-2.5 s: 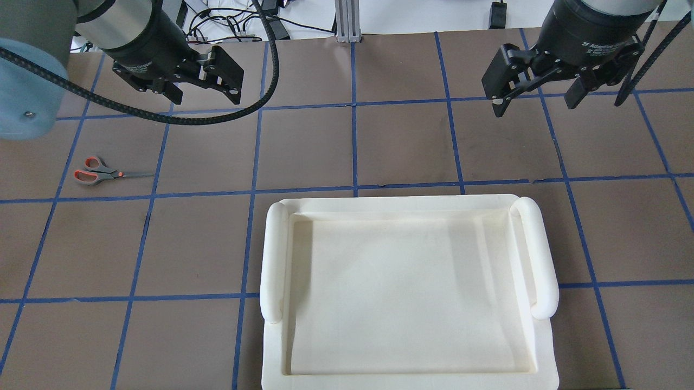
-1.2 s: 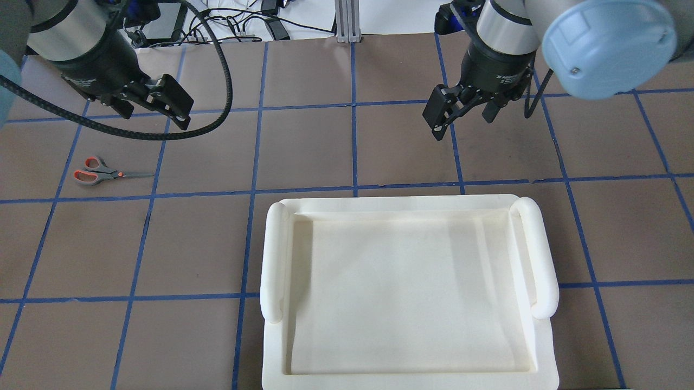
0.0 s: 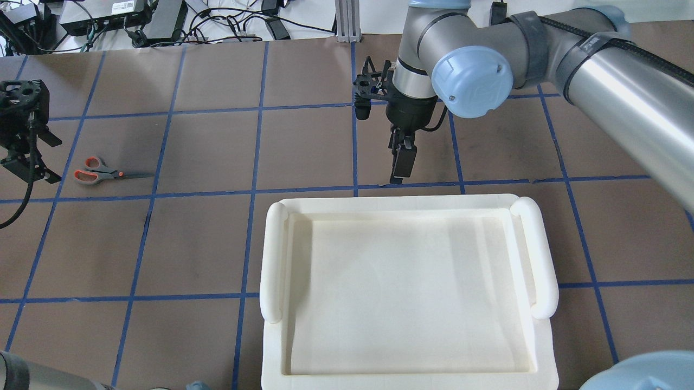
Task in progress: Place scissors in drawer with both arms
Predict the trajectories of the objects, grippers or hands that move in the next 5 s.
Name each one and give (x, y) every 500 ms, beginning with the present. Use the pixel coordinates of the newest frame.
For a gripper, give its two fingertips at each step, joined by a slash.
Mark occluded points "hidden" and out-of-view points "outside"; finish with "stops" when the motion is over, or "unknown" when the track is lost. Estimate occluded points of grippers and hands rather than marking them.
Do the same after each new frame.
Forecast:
wooden drawer with white handle: hidden hidden hidden hidden hidden hidden hidden hidden (387, 237) (386, 229) (385, 216)
robot's left gripper: (60, 147)/(59, 180) (70, 151)/(65, 184) (93, 158)/(81, 190) (111, 159)/(97, 189) (117, 158)/(104, 187) (116, 163)/(103, 191) (116, 166)/(104, 192) (115, 171)/(107, 188) (115, 174)/(109, 186) (112, 169)/(108, 179) (109, 162)/(105, 172)
robot's right gripper: (396, 179)/(396, 147) (392, 196)/(387, 164) (393, 205)/(387, 173) (400, 206)/(394, 174) (405, 213)/(399, 182) (405, 219)/(399, 187) (404, 220)/(398, 189) (397, 204)/(391, 172) (398, 183)/(393, 149) (395, 165)/(390, 129) (391, 151)/(386, 114)

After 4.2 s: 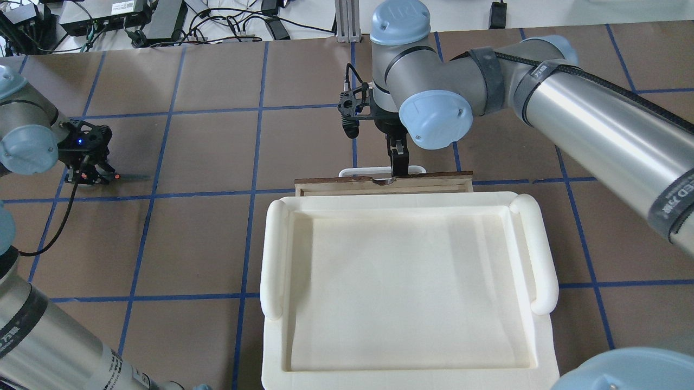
orange-handled scissors: (107, 174) (106, 166) (104, 158) (103, 150) (103, 136) (110, 119) (140, 117) (240, 130) (294, 153) (333, 172) (359, 182)
wooden drawer with white handle: (387, 237) (386, 225) (384, 212) (383, 202) stops
robot's left gripper: (113, 174)/(108, 184) (112, 167)/(108, 177) (107, 158)/(102, 168) (109, 147)/(105, 158) (102, 133)/(98, 145) (114, 115)/(112, 128) (160, 113)/(159, 126) (240, 126)/(240, 139) (305, 155)/(305, 168) (342, 172)/(343, 186) (362, 181)/(364, 195)
robot's right gripper: (398, 176)/(392, 141) (394, 161)/(389, 125) (390, 146)/(385, 108) (387, 134)/(382, 96) (388, 131)/(384, 92) (405, 104)/(403, 63) (477, 89)/(495, 45) (496, 89)/(553, 68) (488, 104)/(552, 100) (487, 110)/(551, 108) (488, 108)/(554, 110)

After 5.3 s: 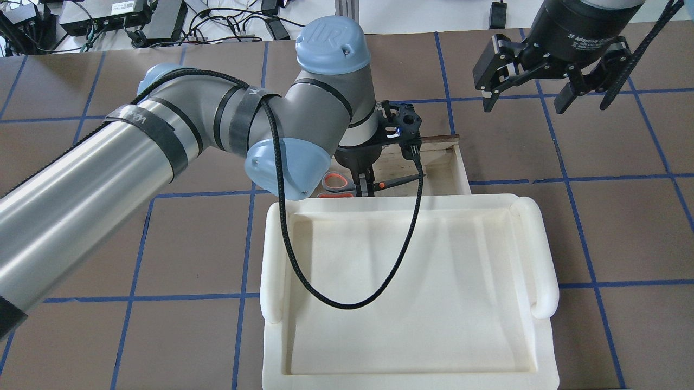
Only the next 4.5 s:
robot's left gripper: (367, 184)/(369, 198) (369, 187)/(371, 200) (369, 192)/(370, 205) (365, 176)/(369, 204) (326, 132)/(335, 174) (238, 102)/(269, 134) (171, 102)/(222, 118) (146, 127)/(206, 131) (148, 136)/(206, 131) (136, 123)/(193, 118)
robot's right gripper: (488, 107)/(554, 108) (502, 107)/(569, 105) stops

